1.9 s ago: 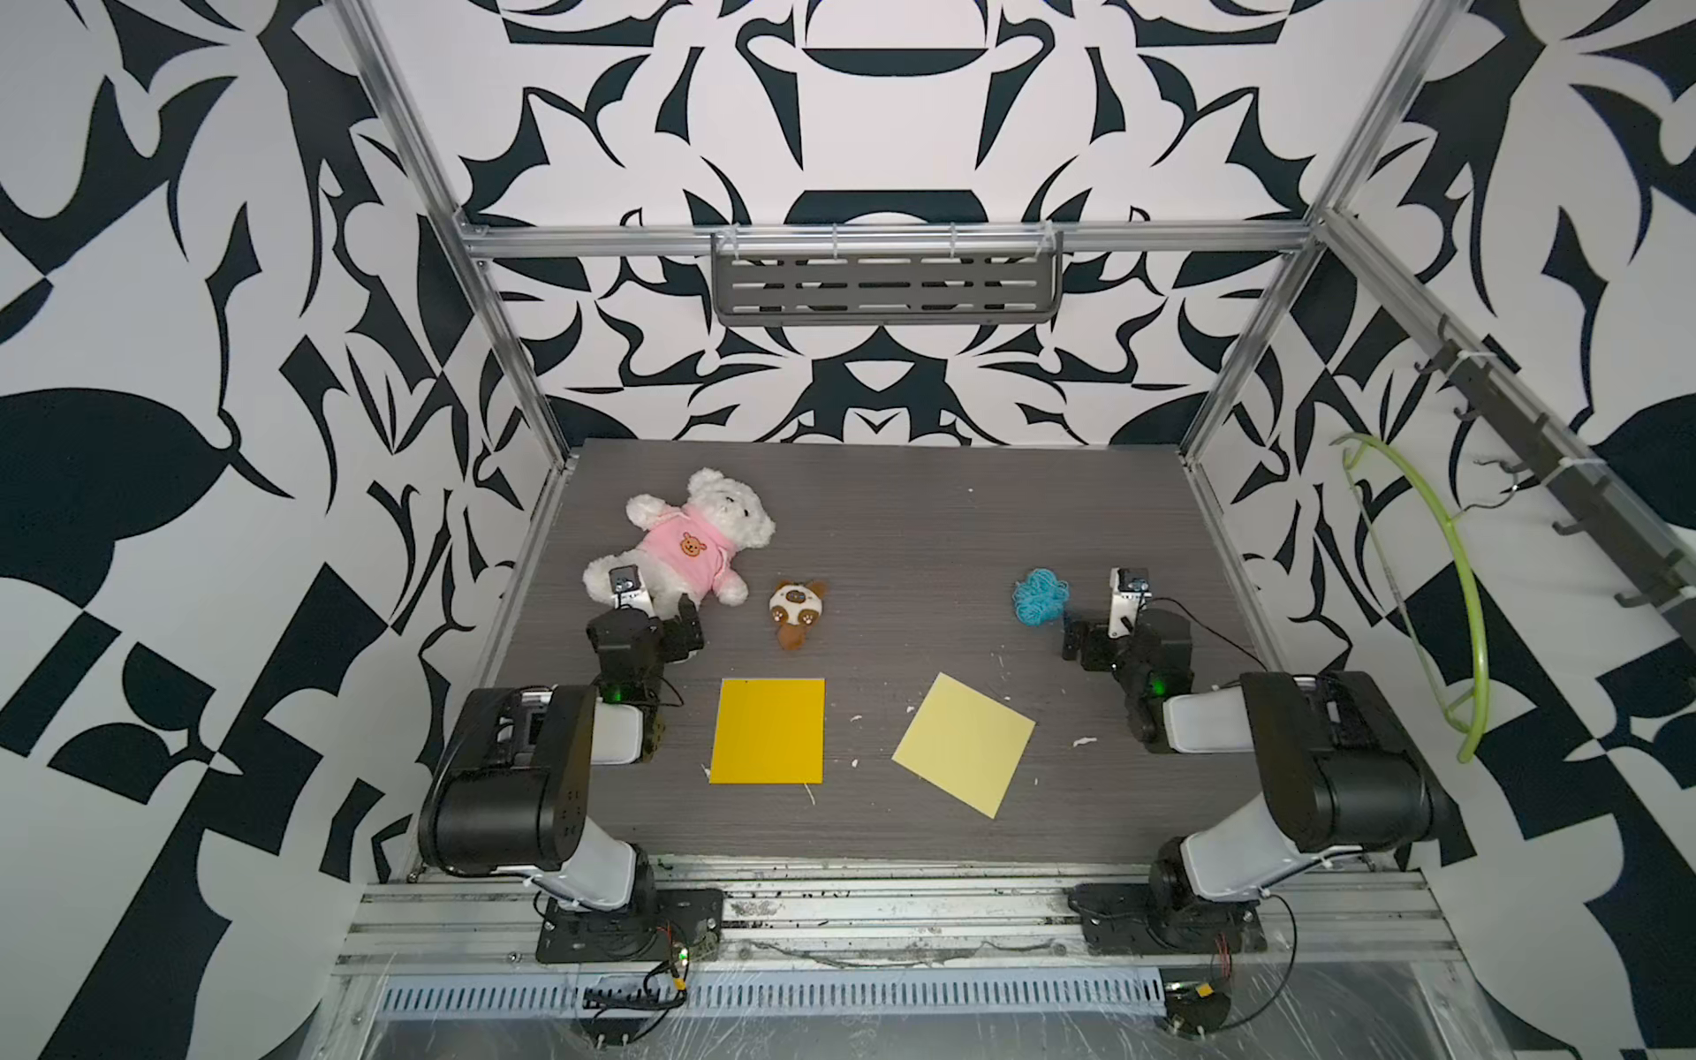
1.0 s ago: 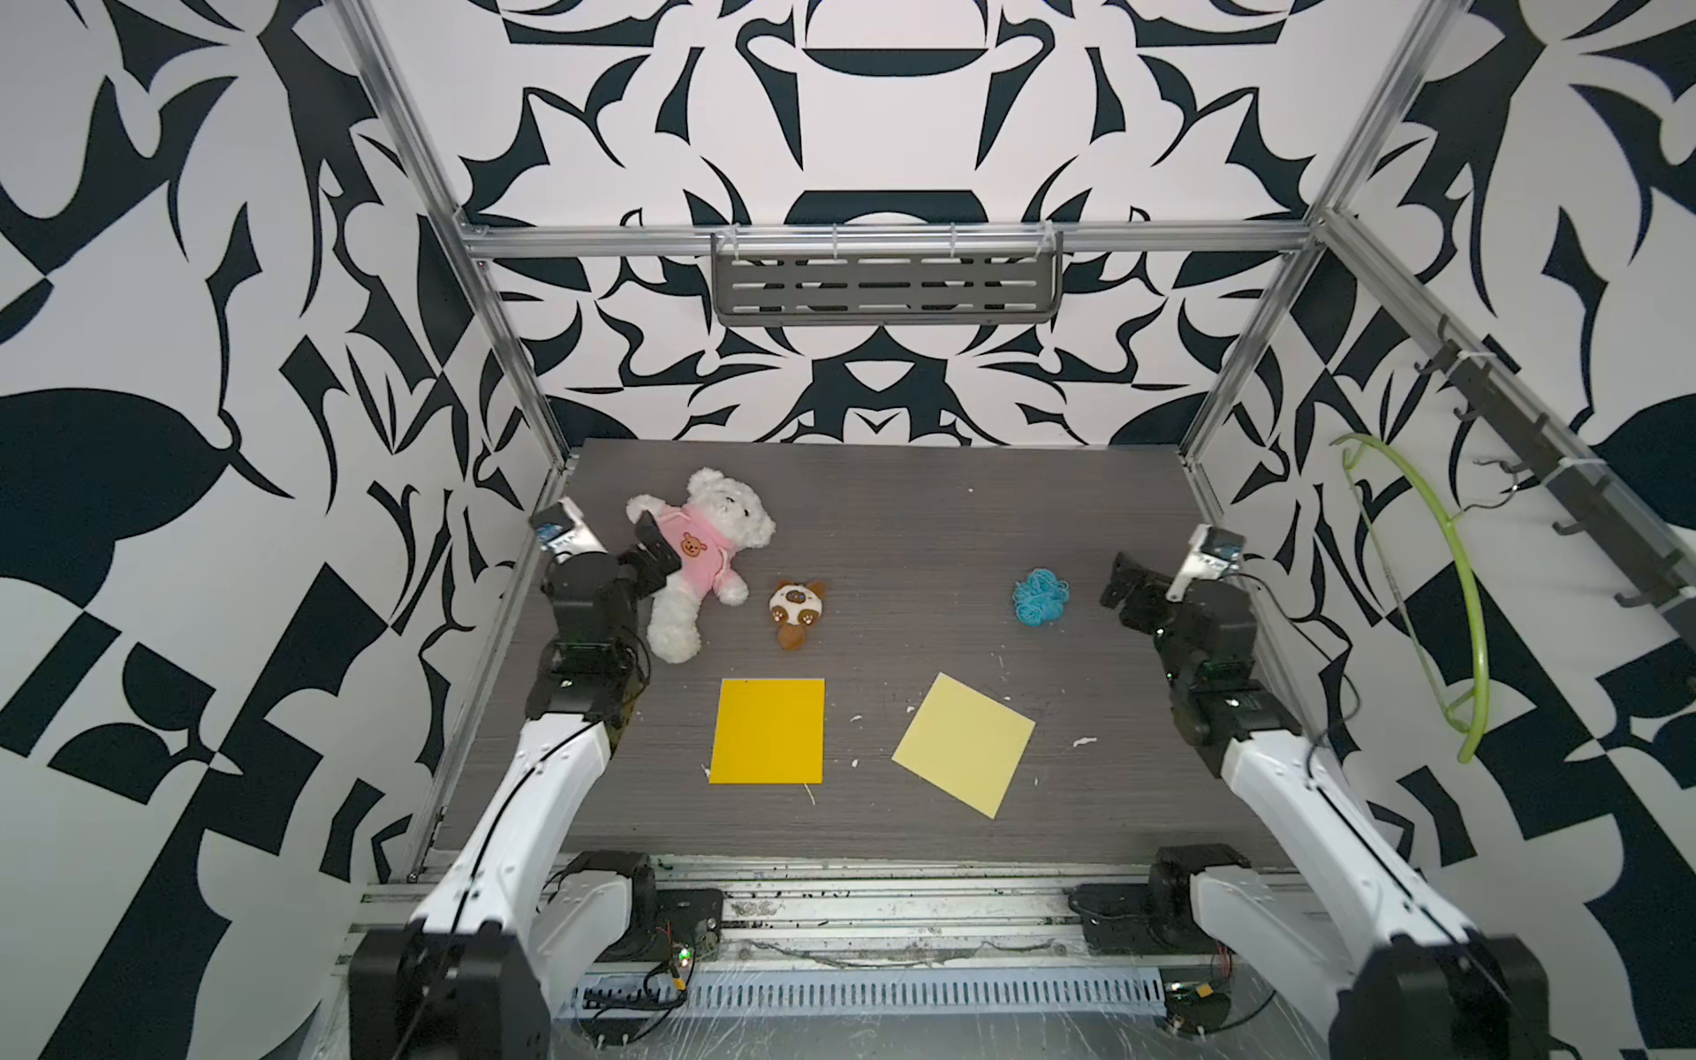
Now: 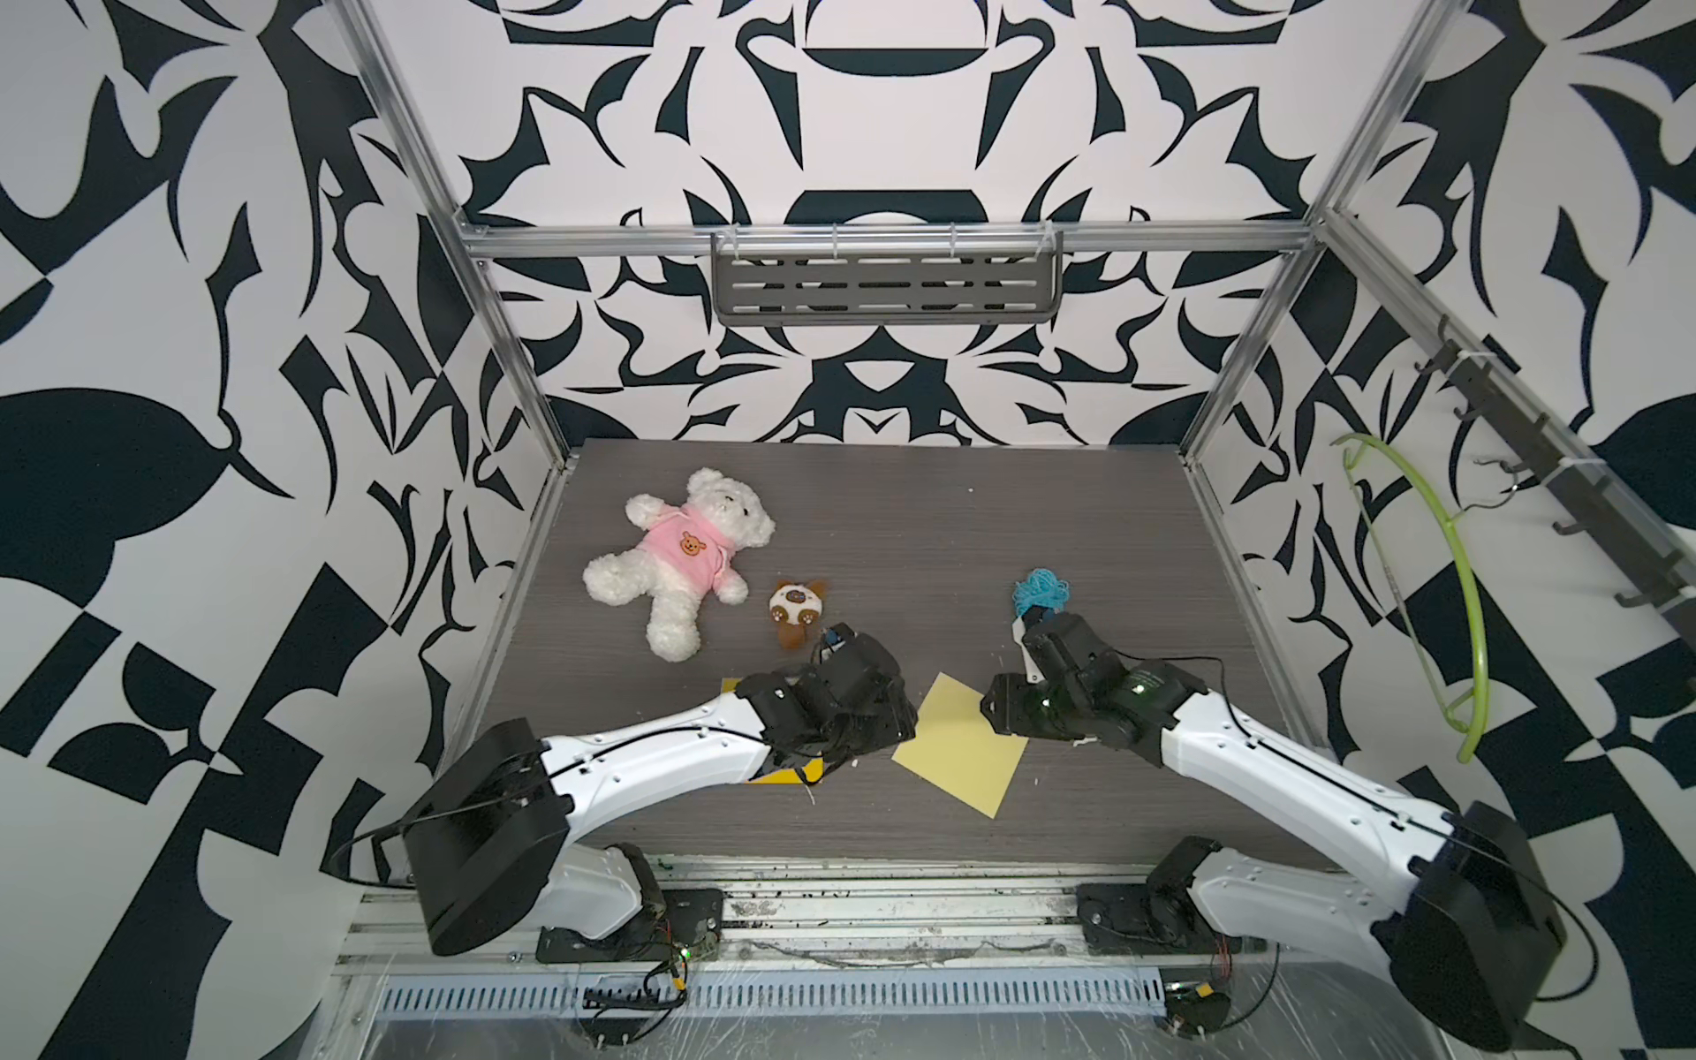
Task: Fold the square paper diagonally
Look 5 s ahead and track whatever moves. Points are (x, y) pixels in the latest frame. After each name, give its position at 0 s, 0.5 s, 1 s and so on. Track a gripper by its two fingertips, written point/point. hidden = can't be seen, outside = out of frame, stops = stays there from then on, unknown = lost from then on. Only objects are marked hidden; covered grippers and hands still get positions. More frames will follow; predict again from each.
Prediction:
robot's left gripper: (880, 732)/(918, 719) (889, 771)/(921, 758) (892, 772)/(921, 760) (892, 768)/(920, 757) (902, 760)/(924, 752) (907, 754)/(928, 746) (911, 746)/(941, 729) (915, 742)/(953, 718) (917, 738)/(949, 717) (917, 744)/(942, 730) (926, 738)/(942, 729)

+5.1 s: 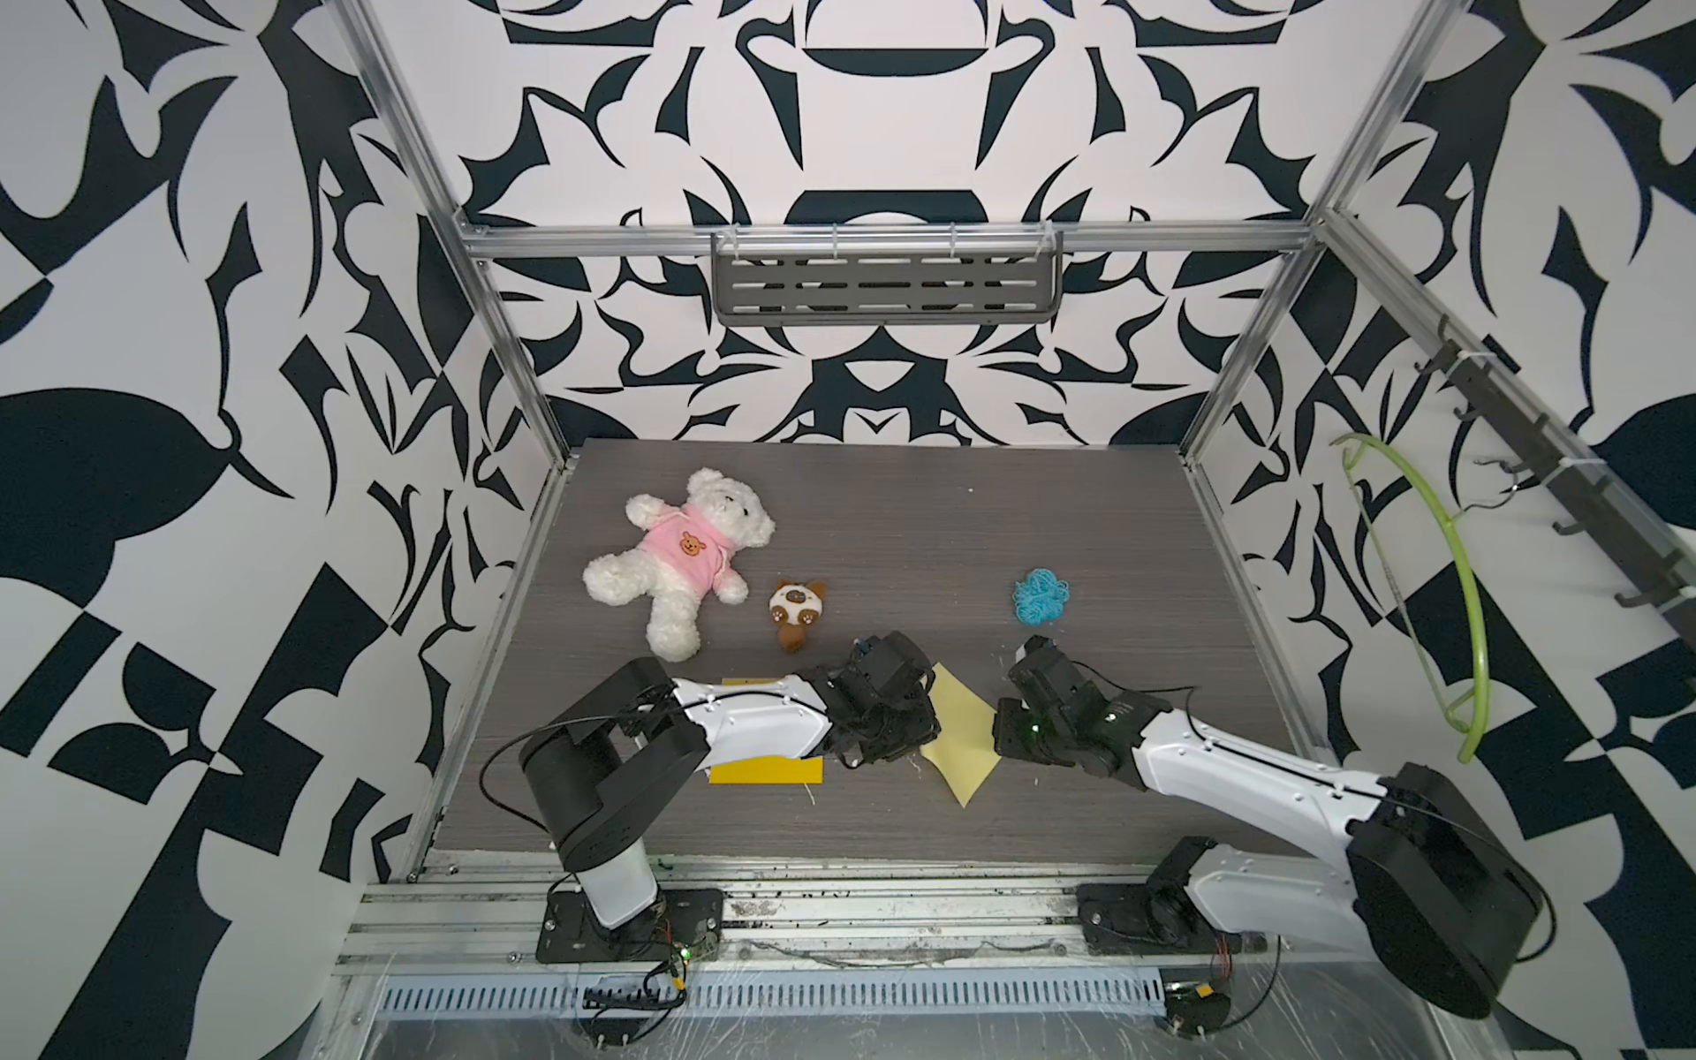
pale yellow square paper: (954, 734) (959, 726) (949, 701) (929, 679) (925, 682) (925, 688) (925, 689) (927, 691) (930, 696) (932, 697) (943, 694)
robot's left gripper: (926, 738)/(942, 730) (930, 729)/(946, 720) (933, 703)/(947, 692) (920, 698)/(934, 685) (916, 700)/(929, 688) (914, 706)/(926, 695) (912, 710)/(924, 699) (909, 714)/(921, 703) (909, 717)/(920, 706) (903, 725)/(923, 706) (859, 719)/(900, 682)
robot's right gripper: (993, 730)/(1003, 732) (1002, 726)/(1036, 752) (1017, 715)/(1033, 768) (1004, 690)/(1012, 749) (978, 698)/(985, 754) (969, 717)/(974, 774) (956, 710)/(957, 746) (960, 712)/(960, 735) (972, 710)/(971, 733) (974, 722)/(974, 722) (980, 672)/(980, 673)

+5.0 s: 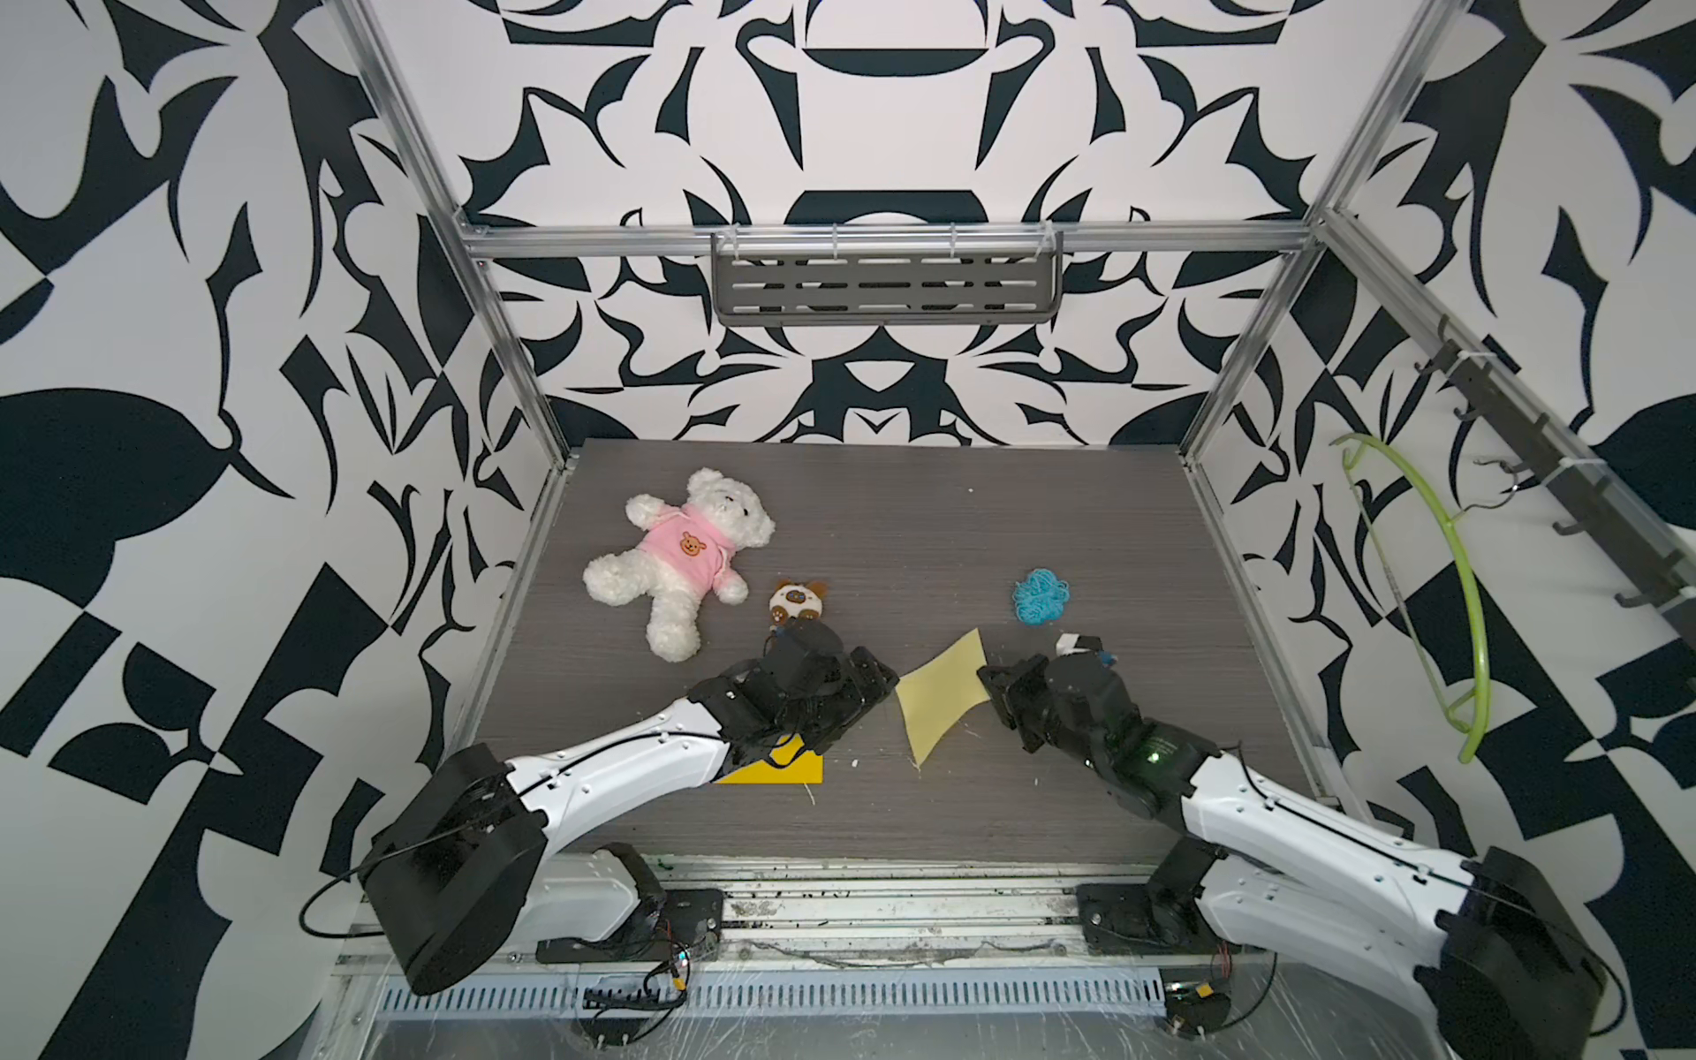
pale yellow square paper: (943, 694) (941, 657) (949, 607) (949, 612) (948, 618) (946, 627) (944, 635) (943, 648) (941, 665) stops
robot's left gripper: (859, 719)/(900, 682) (850, 702)/(887, 665) (850, 653)/(894, 657) (884, 629)/(912, 655) (896, 620)/(912, 651) (895, 630)/(904, 650) (890, 639)/(900, 653) (893, 649)/(898, 654) (914, 652)/(916, 653) stops
robot's right gripper: (980, 672)/(980, 673) (958, 625)/(958, 625) (970, 573)/(970, 573) (987, 588)/(987, 588) (984, 588)/(984, 588) (981, 589)/(981, 589) (982, 597)/(982, 597) (983, 597)/(983, 597) (963, 623)/(964, 623) (951, 632)/(952, 632) (943, 633)/(943, 633)

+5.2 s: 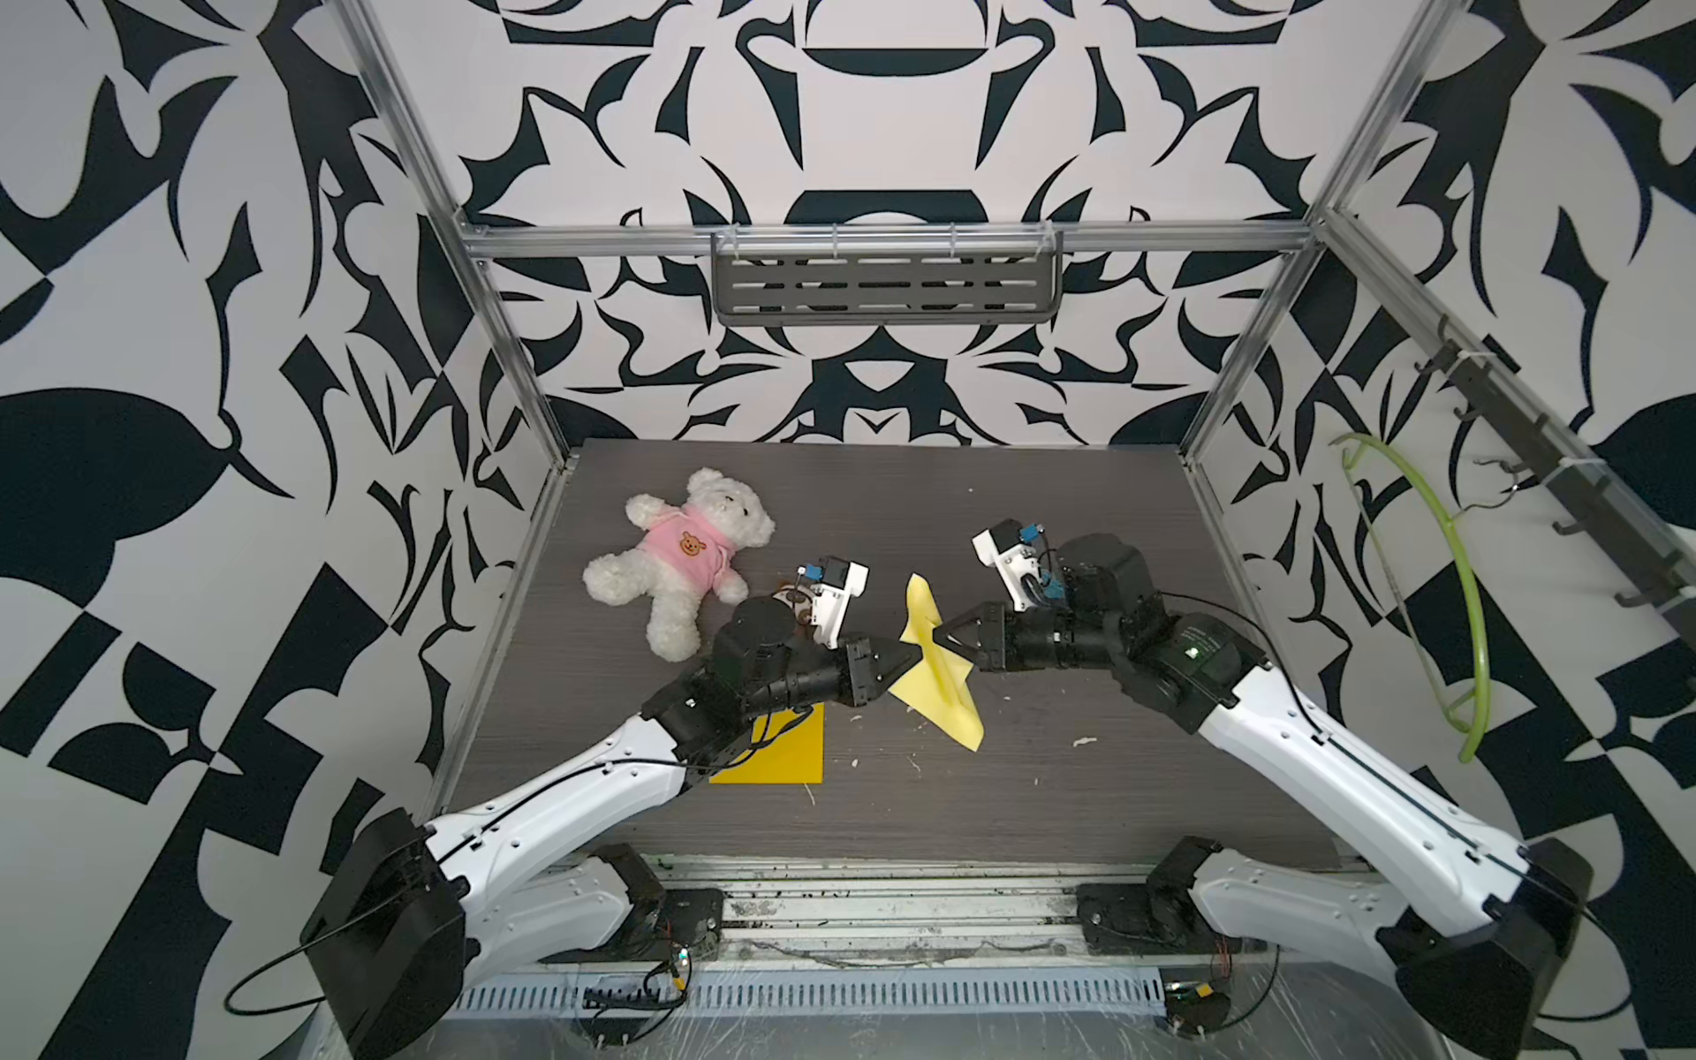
robot's left gripper: (922, 658)/(925, 658) (923, 659)/(926, 659) (923, 662)/(926, 662) (923, 663)/(926, 664) (917, 664)/(923, 664) (909, 649)/(916, 649) (909, 649)/(918, 648) (911, 644)/(924, 641) (907, 646)/(923, 640) (909, 642)/(921, 634) (875, 652)/(895, 640)

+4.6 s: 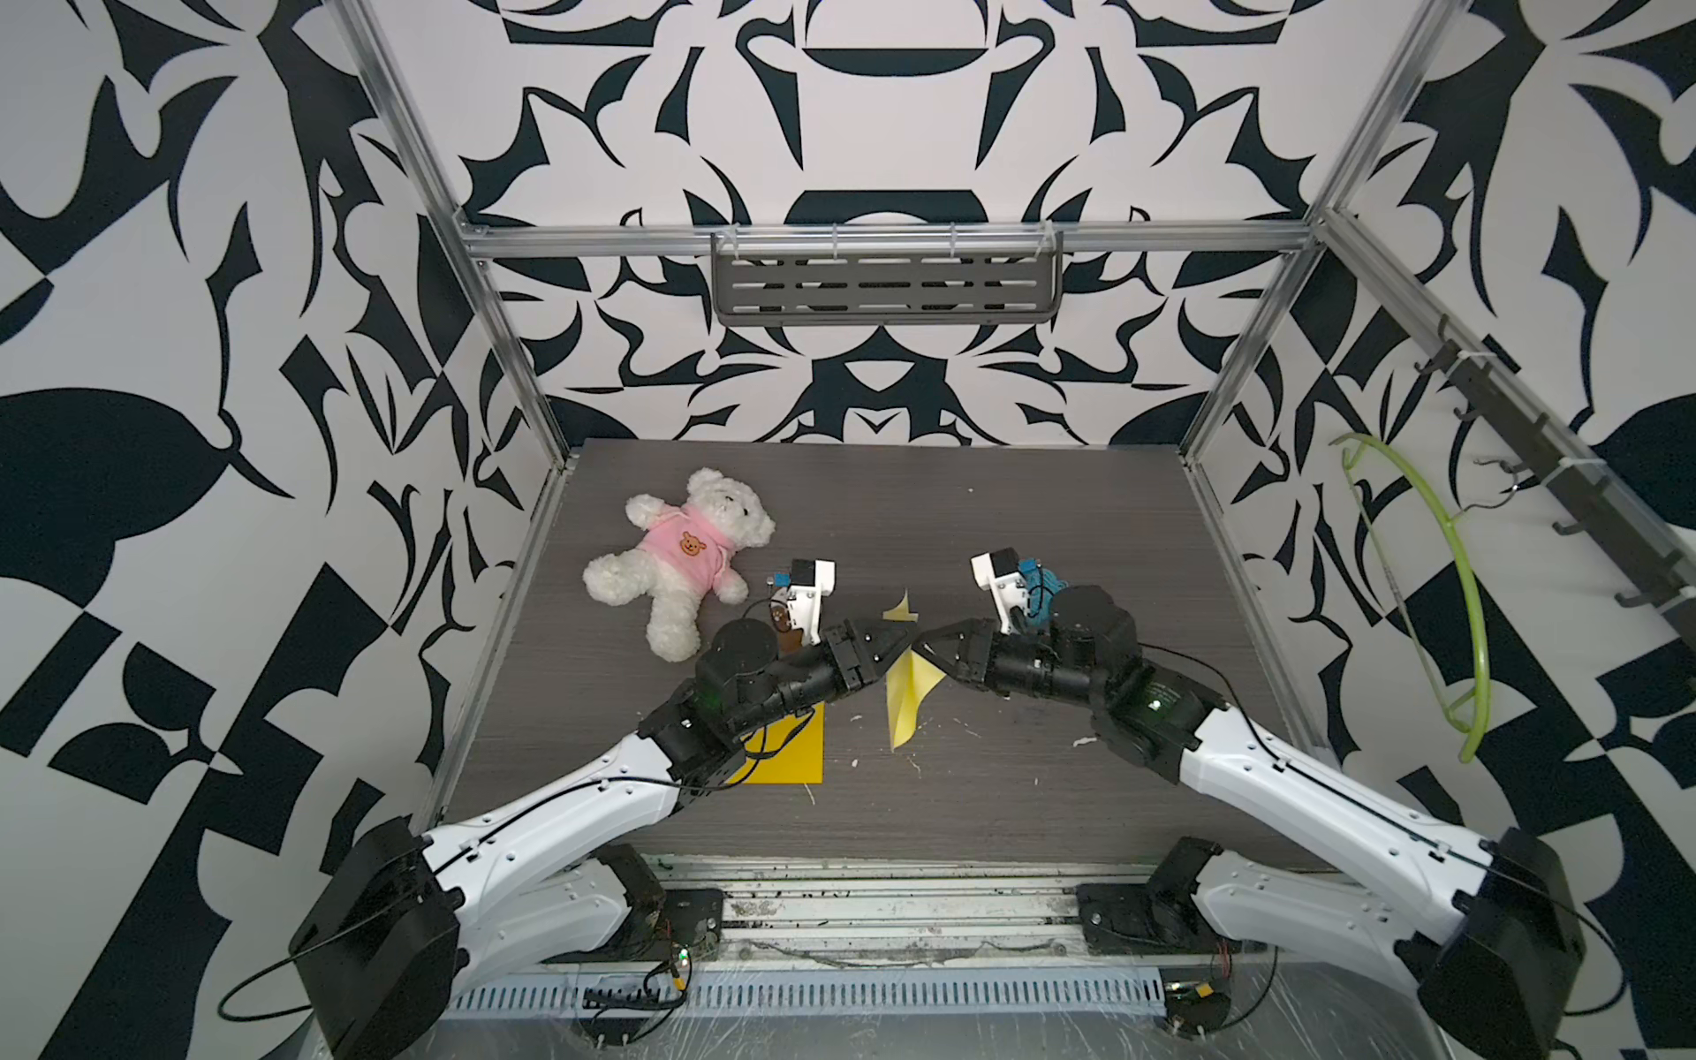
pale yellow square paper: (909, 676) (906, 656) (914, 633) (937, 610) (943, 600) (945, 599) (943, 604) (946, 620) (913, 640) (906, 623) (932, 573)
robot's left gripper: (909, 643)/(921, 635) (863, 655)/(887, 640) (856, 688)/(868, 659) (893, 676)/(893, 647) (912, 679)/(910, 657) (912, 680)/(910, 658) (914, 670)/(912, 658) (906, 664)/(906, 664) (889, 581)/(889, 581) (890, 621)/(890, 621) (913, 568)/(913, 568)
robot's right gripper: (912, 644)/(912, 644) (933, 639)/(933, 639) (947, 619)/(947, 619) (974, 596)/(974, 596) (973, 586)/(973, 586) (978, 586)/(978, 586) (975, 594)/(975, 594) (983, 609)/(983, 609) (980, 630)/(1012, 638) (980, 580)/(977, 611) (970, 570)/(954, 572)

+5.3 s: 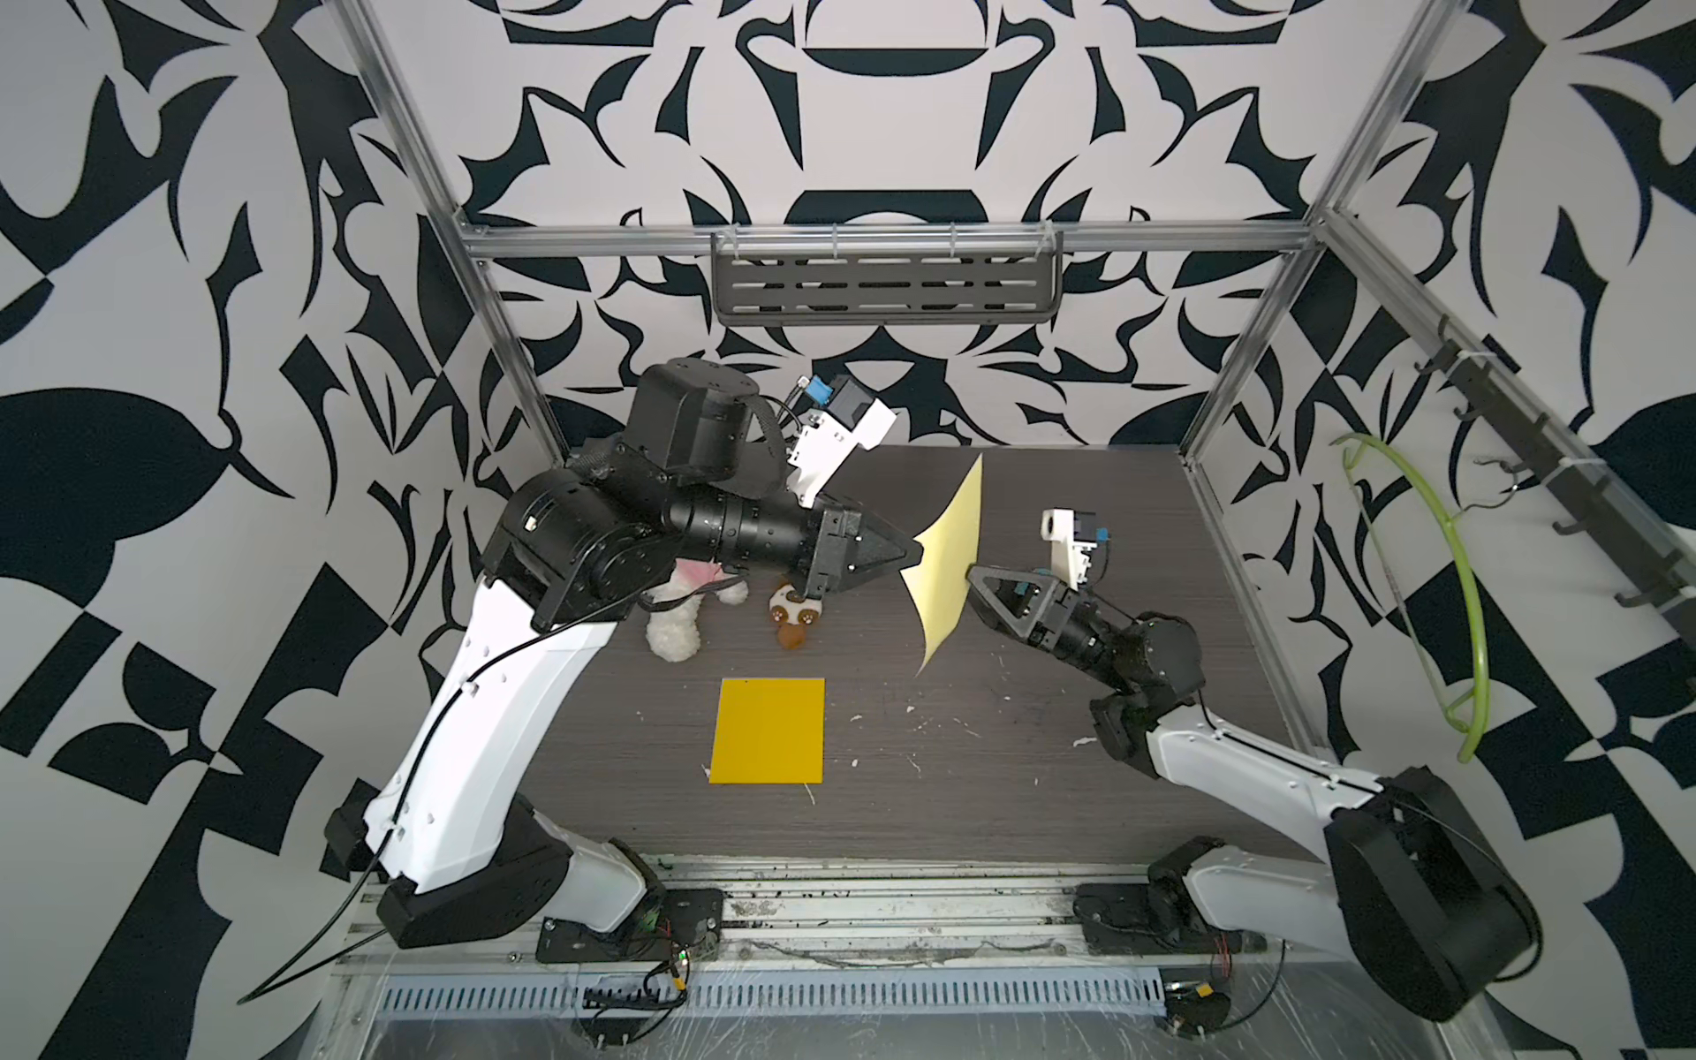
pale yellow square paper: (943, 562) (939, 560) (936, 559) (917, 567) (912, 572) (901, 615) (894, 624) (891, 630) stops
robot's left gripper: (921, 563)/(921, 563) (919, 567)/(919, 567) (901, 561)/(901, 561) (886, 567)/(886, 567) (873, 568)/(873, 568) (864, 601)/(864, 601) (845, 606)/(845, 606) (881, 621)/(881, 621) (899, 624)/(899, 624) stops
robot's right gripper: (972, 576)/(953, 573) (971, 575)/(959, 571) (972, 579)/(965, 578) (968, 576)/(964, 576) (963, 577)/(963, 577) (960, 601)/(961, 601) (954, 614)/(954, 614) (917, 619)/(917, 619) (907, 619)/(907, 619) stops

